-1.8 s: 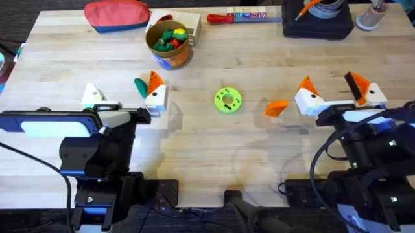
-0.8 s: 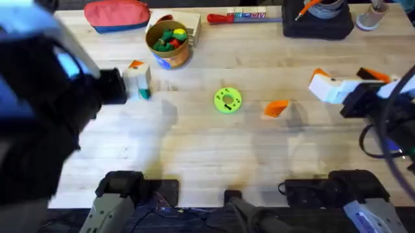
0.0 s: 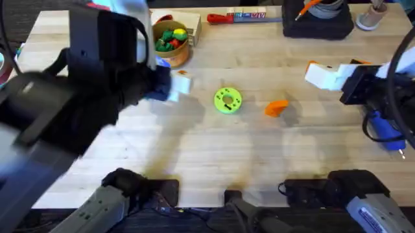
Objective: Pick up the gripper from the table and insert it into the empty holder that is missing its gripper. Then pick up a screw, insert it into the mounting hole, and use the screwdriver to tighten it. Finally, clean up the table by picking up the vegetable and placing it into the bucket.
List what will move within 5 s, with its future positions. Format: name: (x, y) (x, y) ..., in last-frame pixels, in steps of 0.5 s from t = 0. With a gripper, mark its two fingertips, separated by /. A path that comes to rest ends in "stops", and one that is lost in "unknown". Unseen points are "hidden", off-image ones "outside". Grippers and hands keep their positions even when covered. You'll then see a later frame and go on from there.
left gripper: (126, 63)/(184, 71) (167, 53)/(226, 64) (198, 48)/(258, 62) (189, 63)/(247, 82) (181, 78)/(237, 102) (174, 90)/(228, 118) (181, 94)/(233, 124) stops
right gripper: (310, 61)/(353, 60) (310, 61)/(353, 60) (310, 61)/(353, 60) (310, 61)/(353, 60) (310, 61)/(353, 60) (310, 61)/(353, 60) (310, 61)/(353, 60) (305, 64)/(346, 60) (280, 94)/(305, 78) (267, 112)/(280, 94) (272, 109)/(280, 100)

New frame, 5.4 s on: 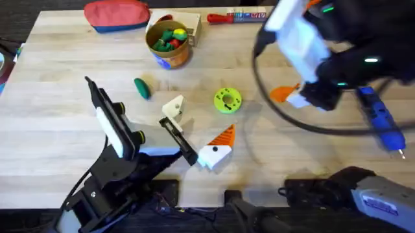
orange gripper finger piece: (283, 94) (254, 77) (217, 100) (203, 108) (199, 110) (196, 109) (193, 106) stops
left gripper: (182, 95)/(234, 124) (182, 95)/(234, 124) (182, 95)/(234, 124) (182, 95)/(234, 124) (182, 95)/(234, 124) (182, 95)/(234, 124) (183, 95)/(235, 126) (184, 95)/(235, 127) (182, 95)/(234, 125) (184, 96)/(235, 126) (194, 99)/(236, 127)
right gripper: (287, 95)/(290, 90) (257, 80)/(259, 76) (224, 104)/(222, 96) (214, 113)/(211, 103) (210, 116)/(206, 105) (209, 115)/(204, 104) (200, 111)/(195, 100) (196, 110)/(189, 100) (193, 109)/(185, 99) (189, 116)/(184, 108) (199, 98)/(194, 88)

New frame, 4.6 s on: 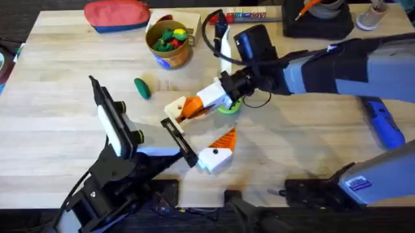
left gripper: (185, 96)/(235, 126) (197, 100)/(236, 128) (209, 103)/(237, 129) (211, 104)/(237, 129) (211, 103)/(236, 128) (206, 100)/(232, 123) (203, 98)/(230, 119) (203, 98)/(230, 119) (202, 98)/(230, 118) (203, 98)/(230, 119) (206, 100)/(233, 122)
right gripper: (189, 117)/(184, 109) (202, 94)/(197, 83) (215, 70)/(211, 57) (222, 79)/(219, 70) (225, 97)/(223, 91) (226, 108)/(224, 103) (226, 109)/(224, 104) (226, 108)/(224, 104) (226, 108)/(225, 105) (230, 87)/(229, 84) (222, 68)/(219, 61)

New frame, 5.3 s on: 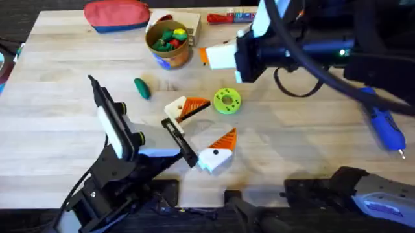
orange gripper finger piece: (192, 107) (192, 107) (192, 107) (192, 107) (192, 107) (192, 107) (193, 108) (201, 115) (205, 118) (206, 119) (209, 122)
small black screw: (204, 64) hidden hidden hidden hidden hidden (181, 109) (187, 116) (191, 121) (192, 122) (195, 125)
left gripper: (210, 102)/(236, 127) (210, 102)/(236, 127) (210, 102)/(236, 127) (210, 102)/(236, 127) (210, 103)/(236, 128) (211, 103)/(237, 129) (212, 104)/(235, 127) (218, 109)/(227, 119) (221, 113)/(223, 115) (222, 113)/(224, 115) (226, 117)/(227, 119)
right gripper: (204, 63)/(200, 52) (174, 89)/(170, 80) (173, 99)/(169, 94) (173, 105)/(169, 101) (173, 107)/(172, 101) (173, 110)/(186, 90) (193, 111)/(222, 69) (249, 116)/(279, 78) (286, 118)/(321, 88) (302, 114)/(342, 97) (339, 101)/(369, 91)

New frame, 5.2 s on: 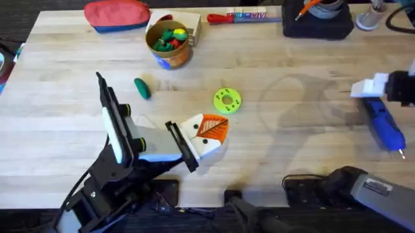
blue electric screwdriver: (381, 121) (381, 121) (380, 121) (379, 121) (375, 120) (395, 87) (357, 38) (274, 36) (210, 55) (196, 61) (194, 65)
right gripper: (353, 96)/(379, 89) (353, 105)/(383, 94) (351, 108)/(380, 96) (351, 109)/(378, 98) (359, 104)/(376, 98) (390, 67)/(407, 65) (368, 19)/(380, 18) (273, 26)/(289, 8) (193, 57)/(210, 27) (178, 69)/(193, 37) (176, 71)/(191, 40)

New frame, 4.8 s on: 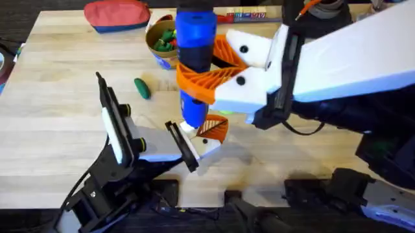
orange gripper finger piece: (210, 123) (210, 123) (210, 123) (210, 123) (210, 123) (210, 123) (210, 123) (210, 123) (206, 119) (199, 111) (198, 109)
small black screw: (196, 126) (196, 126) hidden hidden hidden hidden hidden (196, 124) (192, 118) (186, 108) (185, 106)
blue electric screwdriver: (195, 63) (191, 66) (191, 67) (192, 68) (193, 69) (192, 69) (206, 57) (229, 38) (270, 41) hidden (278, 70)
left gripper: (227, 119)/(228, 121) (227, 119)/(228, 121) (227, 119)/(228, 121) (227, 119)/(228, 121) (227, 119)/(228, 121) (227, 119)/(228, 121) (227, 119)/(228, 121) (227, 119)/(228, 121) (223, 115)/(232, 127) (217, 107)/(239, 136) (215, 104)/(241, 137)
right gripper: (177, 71)/(193, 39) (174, 72)/(189, 42) (174, 72)/(189, 43) (175, 73)/(190, 44) (176, 74)/(191, 45) (175, 74)/(190, 45) (189, 61)/(204, 34) (212, 40)/(230, 15) (261, 55)/(273, 37) (268, 83)/(286, 58) (265, 89)/(290, 51)

